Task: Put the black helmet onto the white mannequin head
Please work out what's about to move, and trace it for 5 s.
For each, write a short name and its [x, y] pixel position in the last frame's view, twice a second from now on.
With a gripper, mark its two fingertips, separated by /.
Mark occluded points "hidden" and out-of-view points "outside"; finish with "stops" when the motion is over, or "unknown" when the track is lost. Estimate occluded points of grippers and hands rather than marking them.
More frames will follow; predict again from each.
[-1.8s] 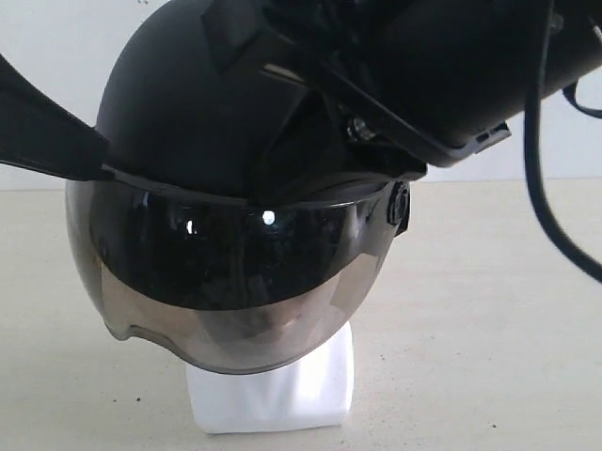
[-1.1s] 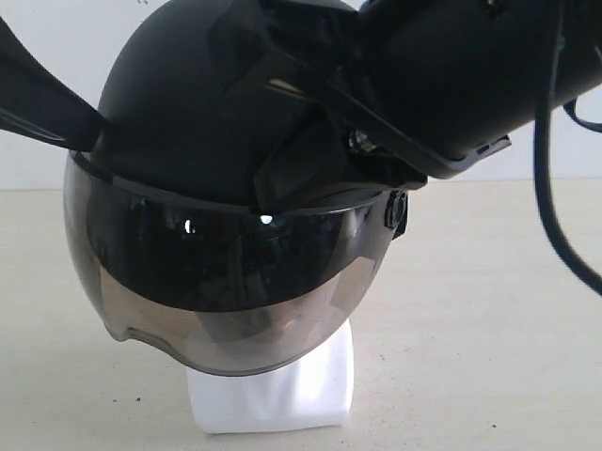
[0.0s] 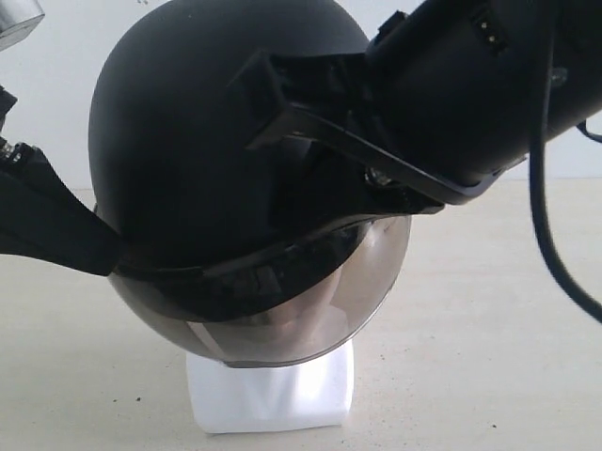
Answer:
black helmet with tinted visor: [247, 179] [244, 177] [246, 178] [247, 179] [247, 179] [259, 176] [267, 174] [258, 180] [250, 185] stops
left gripper: [122, 244]/[110, 271] [122, 248]/[110, 276] [78, 193]/[63, 225] [43, 119]/[30, 147] [42, 92]/[33, 115] [81, 122]/[75, 146] [119, 147]/[116, 171] [129, 128]/[126, 153] [138, 116]/[134, 142] [120, 118]/[114, 141] [99, 80]/[92, 102]
right gripper: [271, 205]/[279, 238] [286, 227]/[296, 257] [333, 180]/[342, 208] [399, 89]/[405, 117] [404, 60]/[409, 87] [403, 73]/[409, 96] [406, 81]/[414, 101] [406, 70]/[413, 90] [398, 54]/[404, 74] [452, 33]/[455, 56] [530, 93]/[528, 117]

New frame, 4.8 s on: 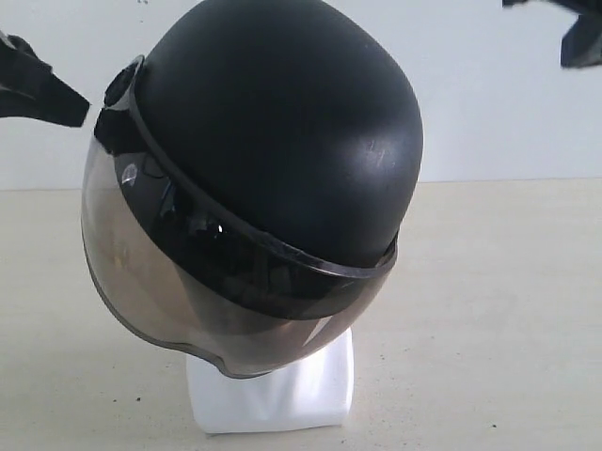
left gripper: [88, 104]/[81, 125] [115, 43]/[109, 67] [124, 67]/[114, 95] [115, 96]/[106, 126] [103, 125]/[97, 156] [99, 154]/[93, 184] [88, 178]/[81, 206] [52, 183]/[42, 207] [44, 178]/[35, 205] [41, 163]/[35, 197] outside
right gripper: [563, 40]/[563, 66] [479, 172]/[476, 194] [436, 144]/[438, 165] [412, 115]/[415, 135] [397, 80]/[399, 100] [380, 41]/[380, 63] [367, 9]/[365, 34] outside outside outside outside

